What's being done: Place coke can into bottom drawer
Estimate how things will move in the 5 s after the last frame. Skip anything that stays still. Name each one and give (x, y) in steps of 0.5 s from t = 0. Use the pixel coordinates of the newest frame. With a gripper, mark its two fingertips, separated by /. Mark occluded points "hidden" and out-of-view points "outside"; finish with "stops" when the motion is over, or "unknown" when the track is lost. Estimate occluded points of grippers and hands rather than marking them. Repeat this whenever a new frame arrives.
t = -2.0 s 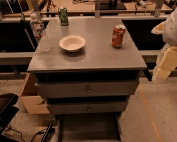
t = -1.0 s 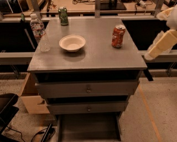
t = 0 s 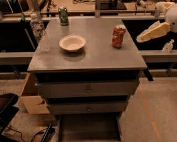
red coke can: (118, 36) (118, 36) (118, 36) (118, 36) (118, 36) (118, 36) (118, 36) (118, 36) (117, 36) (117, 34) (126, 40)
robot gripper: (139, 39)/(157, 5) (133, 41)/(153, 10) (123, 39)/(144, 14) (115, 36)/(137, 16) (113, 36)/(134, 18) (111, 37)/(131, 21) (110, 38)/(127, 26) (112, 35)/(119, 28) (112, 34)/(117, 28) (112, 32)/(117, 26) (121, 38)/(127, 31)

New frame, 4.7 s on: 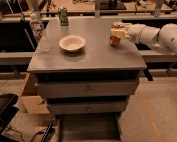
red coke can: (116, 34) (130, 43) (144, 51) (161, 65) (170, 78) (169, 87) (158, 107) (146, 125) (139, 125) (131, 125) (115, 124)
robot gripper: (111, 31)/(117, 26) (126, 41)/(132, 33) (140, 51)/(147, 41) (158, 65)/(164, 54) (168, 78)/(174, 67) (166, 88)/(172, 76) (155, 110)/(157, 96) (143, 129)/(144, 114) (136, 130)/(137, 116) (128, 130)/(129, 116) (111, 128)/(113, 115)

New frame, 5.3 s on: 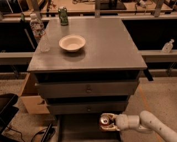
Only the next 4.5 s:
red coke can: (104, 123) (96, 124) (90, 125) (87, 126) (86, 127) (86, 128) (87, 128) (87, 129) stops
robot gripper: (101, 127)/(102, 115) (92, 129)/(94, 117) (86, 130)/(88, 119) (83, 131)/(84, 120) (83, 132)/(84, 121) (83, 132)/(84, 121) (85, 133)/(86, 122) (85, 134)/(85, 123) (85, 135)/(85, 124) (85, 136)/(84, 125)

